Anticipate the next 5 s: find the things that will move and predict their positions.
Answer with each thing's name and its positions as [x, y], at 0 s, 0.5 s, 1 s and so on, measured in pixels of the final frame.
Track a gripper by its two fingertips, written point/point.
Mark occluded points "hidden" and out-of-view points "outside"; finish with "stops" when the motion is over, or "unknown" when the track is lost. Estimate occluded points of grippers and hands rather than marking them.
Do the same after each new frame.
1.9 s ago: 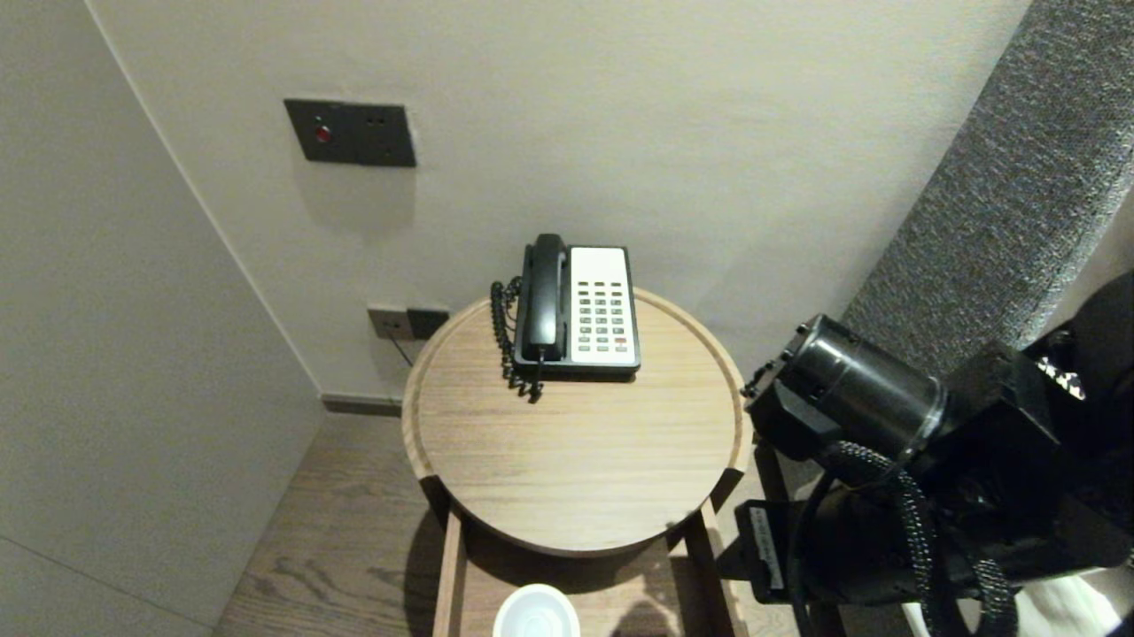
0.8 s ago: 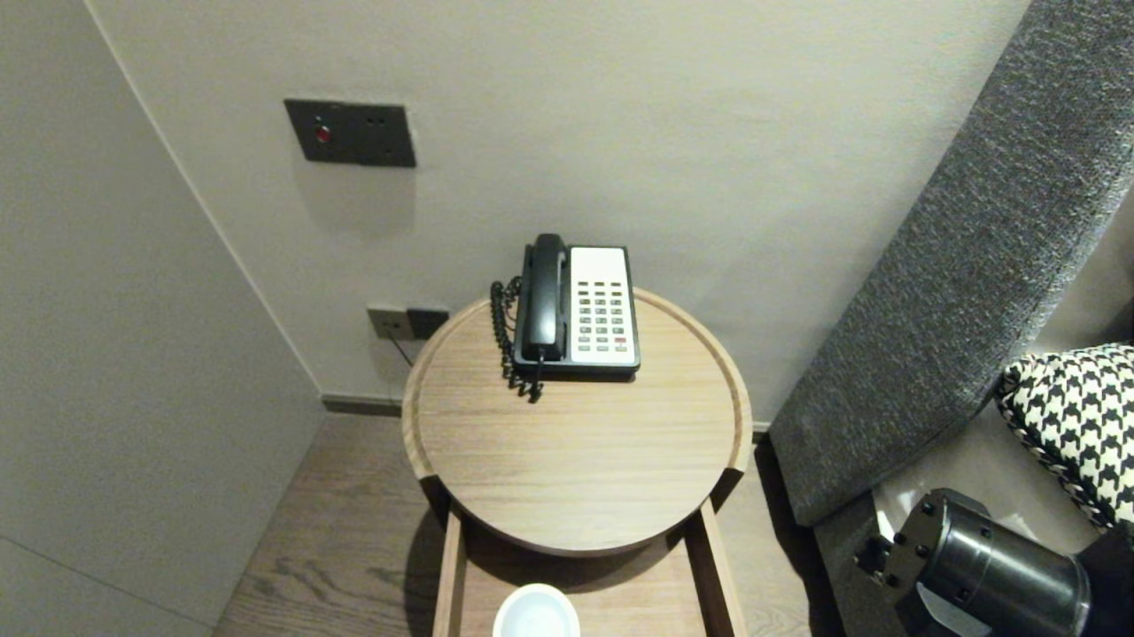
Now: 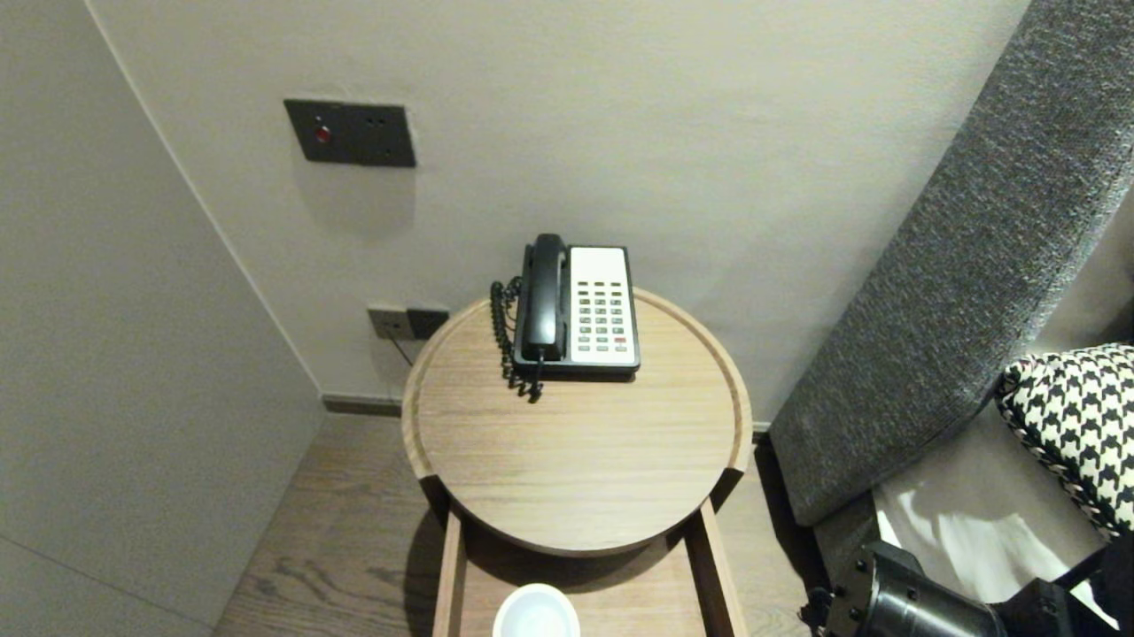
round wooden nightstand drawer: [587, 626] [587, 626] [586, 623] [584, 608] [583, 586] [580, 552] [577, 519] [576, 492] [576, 483] stops
small white bowl: [535, 626] [535, 626] [535, 621] [535, 600] [533, 570] hidden hidden hidden hidden hidden hidden
robot's right gripper: outside outside outside outside outside outside [712, 592]/[715, 592] [700, 562]/[703, 561] [694, 549]/[697, 549] [693, 543]/[696, 543] [704, 558]/[707, 557]

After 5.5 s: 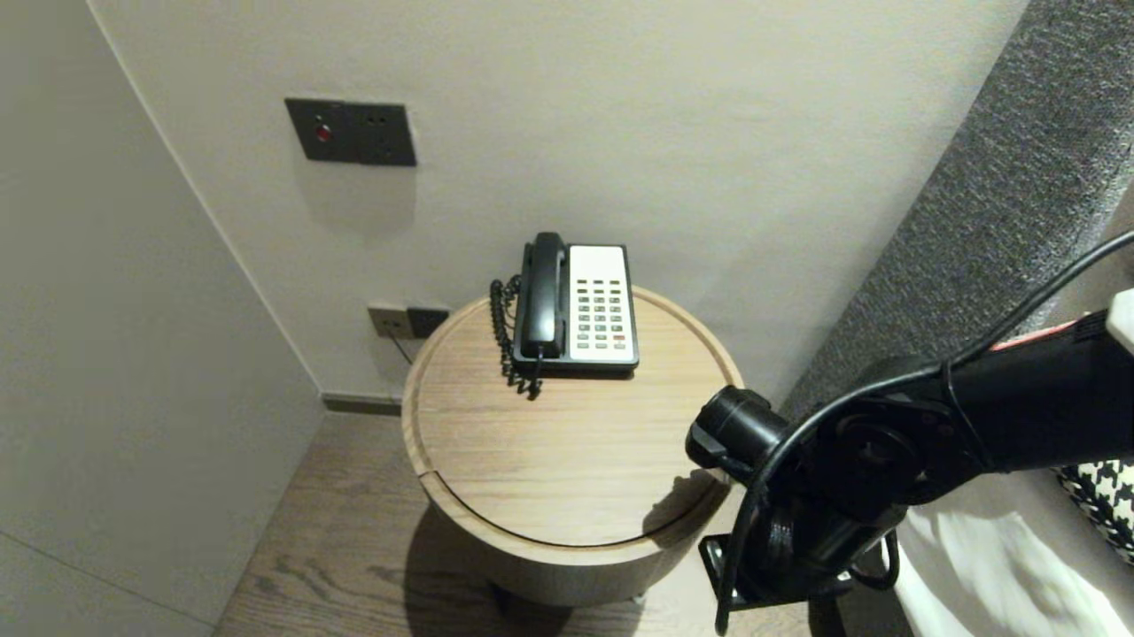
robot's right gripper: [737, 596]/[741, 595] [784, 597]/[787, 597] [833, 594]/[837, 593] [854, 583]/[857, 582] [893, 572]/[897, 572] [939, 543]/[943, 543] [1032, 526]/[1037, 527] outside outside outside outside

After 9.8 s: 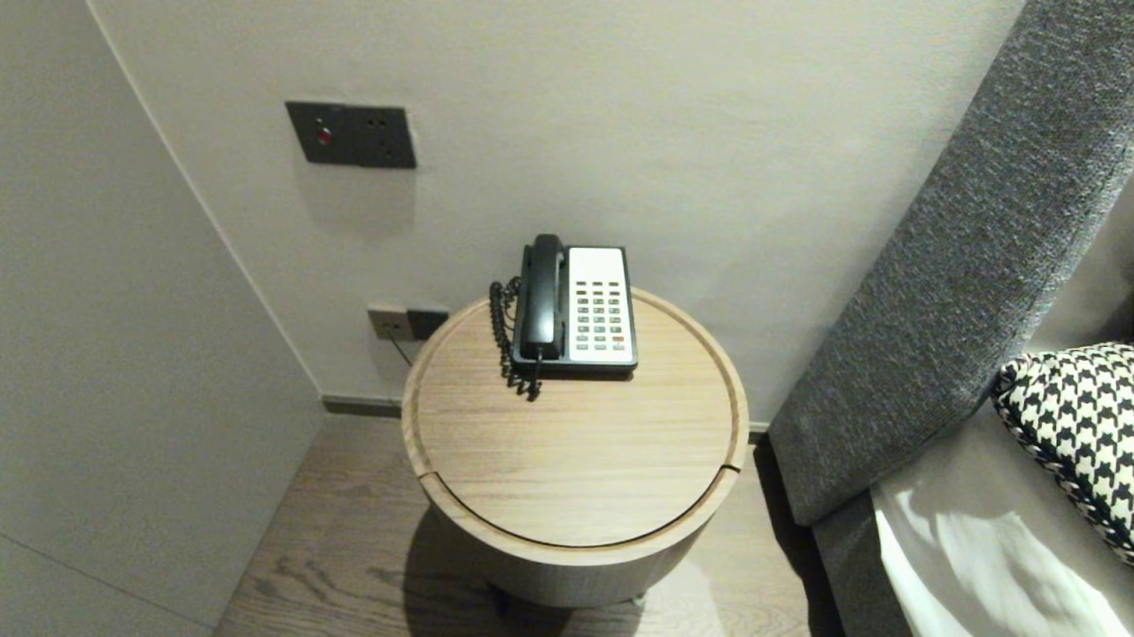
robot's left gripper: outside outside outside outside outside [104, 371]/[106, 370] [302, 406]/[304, 406] [419, 445]/[421, 446] [464, 492]/[466, 493] [478, 515]/[480, 516] [490, 528]/[492, 529]

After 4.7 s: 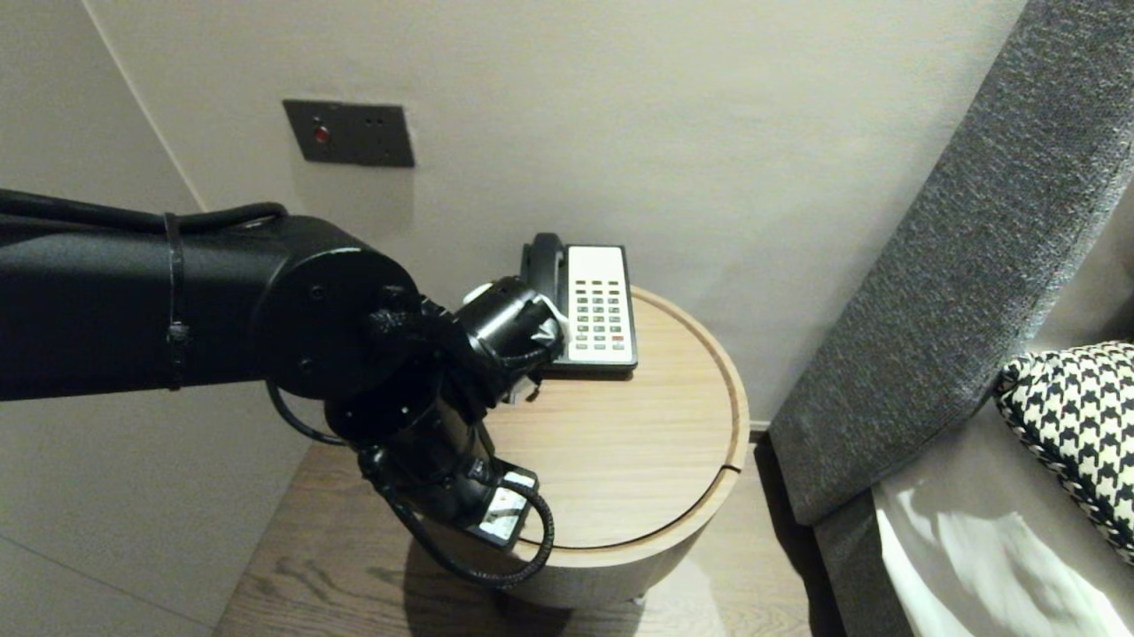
round wooden nightstand drawer: [576, 480] [576, 480] [576, 480] [576, 485] [576, 501] [578, 524] [580, 559] [581, 574] stops
robot's left gripper: [485, 519]/[487, 519] [493, 523]/[494, 524] [505, 520]/[507, 521] [505, 529]/[507, 530] [499, 545]/[501, 546] [487, 573]/[488, 574] [464, 629]/[466, 630] outside outside outside outside

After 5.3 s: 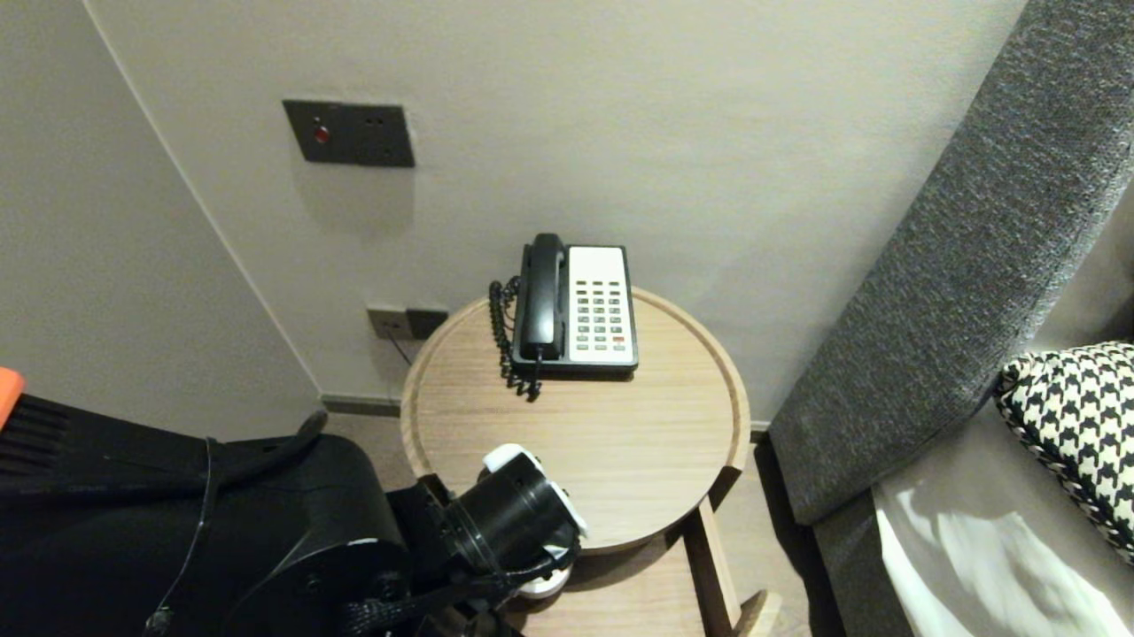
round wooden nightstand drawer: [581, 577] [584, 597] [585, 610] [586, 621] stops
small white bowl: [533, 559] [533, 584] [534, 602] [535, 616] stops
robot's left gripper: outside outside outside outside outside [538, 594]/[540, 594] [520, 602]/[522, 602] [523, 607]/[526, 608] [495, 591]/[563, 595] [493, 596]/[587, 592] [485, 607]/[589, 597]

